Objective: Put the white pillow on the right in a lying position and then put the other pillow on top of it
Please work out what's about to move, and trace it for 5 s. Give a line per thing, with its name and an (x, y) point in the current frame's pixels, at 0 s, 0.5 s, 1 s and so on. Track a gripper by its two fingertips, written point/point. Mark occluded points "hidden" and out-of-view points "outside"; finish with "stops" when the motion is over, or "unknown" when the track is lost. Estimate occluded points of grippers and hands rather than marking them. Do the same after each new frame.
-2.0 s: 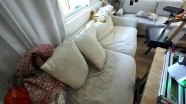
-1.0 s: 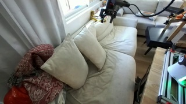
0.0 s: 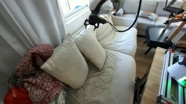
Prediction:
small white pillow: (91, 48) (91, 48) (91, 48) (91, 49) (91, 50) (91, 49) (92, 48) (96, 48) (99, 47) (102, 43) (100, 43)
gripper: (94, 30)/(86, 29) (94, 30)/(86, 28) (89, 36)/(82, 34) (86, 37)/(79, 35) (85, 38)/(80, 37) (83, 37)/(82, 37) (85, 36)/(85, 36) (93, 31)/(93, 31) (97, 29)/(96, 29) (98, 26)/(98, 26) (99, 26)/(98, 26)

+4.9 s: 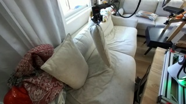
small white pillow: (100, 43) (102, 40) (104, 42) (105, 45) (105, 49) (103, 58) (101, 67) (101, 69) stops
gripper: (99, 26)/(98, 27) (100, 25)/(100, 25) (103, 30)/(104, 30) (104, 33)/(104, 33) (106, 41)/(106, 42) (107, 42)/(110, 44) (102, 36)/(104, 40) (96, 30)/(96, 35) (91, 33)/(87, 38) (82, 36)/(74, 39) (79, 37)/(70, 39)

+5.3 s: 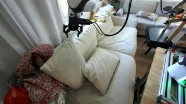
large white pillow: (67, 64) (67, 64) (67, 63) (67, 63) (67, 60) (64, 54) (61, 39) (66, 30) (74, 30) (82, 32) (95, 31)
gripper: (78, 37)/(68, 38) (76, 39)/(65, 37) (75, 45)/(66, 42) (72, 44)/(69, 43) (75, 40)/(73, 40) (70, 32)/(68, 31) (67, 15)/(65, 14) (73, 3)/(71, 2) (78, 6)/(76, 5) (82, 9)/(80, 9) (97, 7)/(95, 7)

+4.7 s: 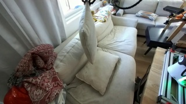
large white pillow: (88, 32) (101, 30) (114, 27) (115, 30) (114, 33) (112, 37) (110, 44) (108, 50) (106, 55) (104, 57) (97, 72)
gripper: (88, 10)/(86, 10) (103, 4)/(101, 4) (109, 6)/(108, 7) (107, 14)/(106, 15) (105, 18)/(105, 18) (104, 20)/(103, 20) (99, 33)/(99, 34) (97, 39)/(96, 42) (99, 40)/(95, 46) (98, 43)/(93, 48) (94, 44)/(88, 47)

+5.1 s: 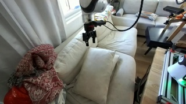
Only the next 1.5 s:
gripper: (94, 43)/(88, 46) (91, 32)/(85, 35) (90, 10)/(85, 13) (95, 1)/(90, 2)

